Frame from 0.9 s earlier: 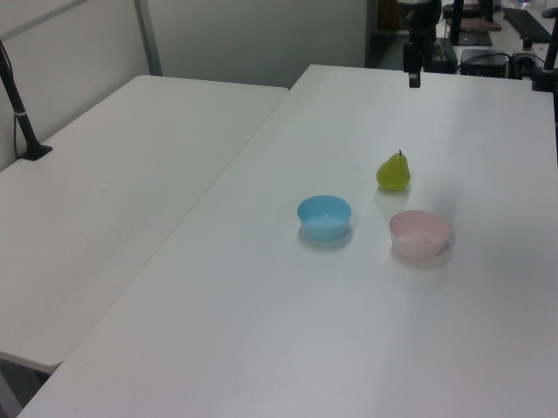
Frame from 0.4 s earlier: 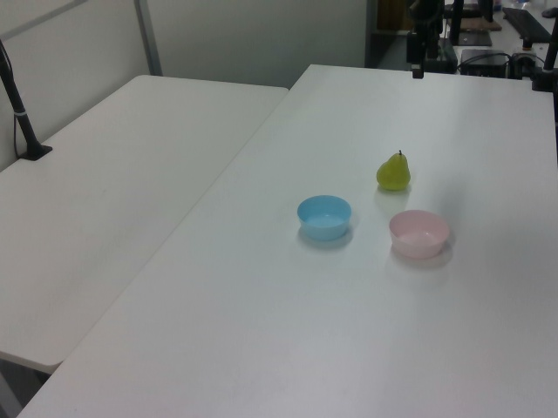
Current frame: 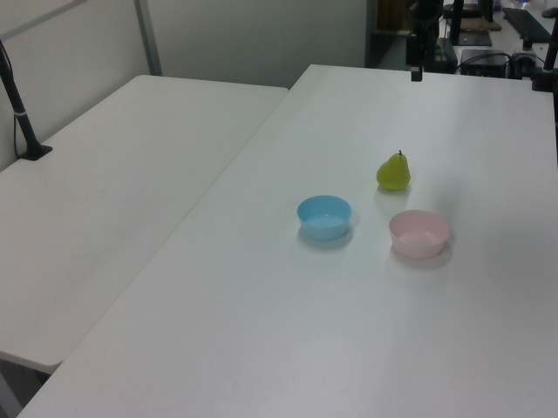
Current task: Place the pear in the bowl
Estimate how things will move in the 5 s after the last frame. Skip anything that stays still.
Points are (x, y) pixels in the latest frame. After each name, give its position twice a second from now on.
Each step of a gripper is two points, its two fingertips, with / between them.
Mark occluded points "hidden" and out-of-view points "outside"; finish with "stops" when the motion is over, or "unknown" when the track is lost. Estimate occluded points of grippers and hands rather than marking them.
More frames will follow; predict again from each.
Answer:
green pear: (393, 173) (393, 173) (395, 172) (397, 171) (396, 160) (405, 139) (413, 157) (418, 195) (422, 217) (423, 223) (423, 225)
black robot gripper: (417, 80)/(414, 66) (396, 119)/(394, 103) (392, 156)/(391, 138) (395, 177)/(394, 159) (397, 171)/(395, 156) (407, 151)/(405, 135) (418, 170)/(414, 152) (424, 208)/(420, 189) (422, 226)/(418, 203) (415, 185)/(412, 164) (412, 125)/(409, 108)

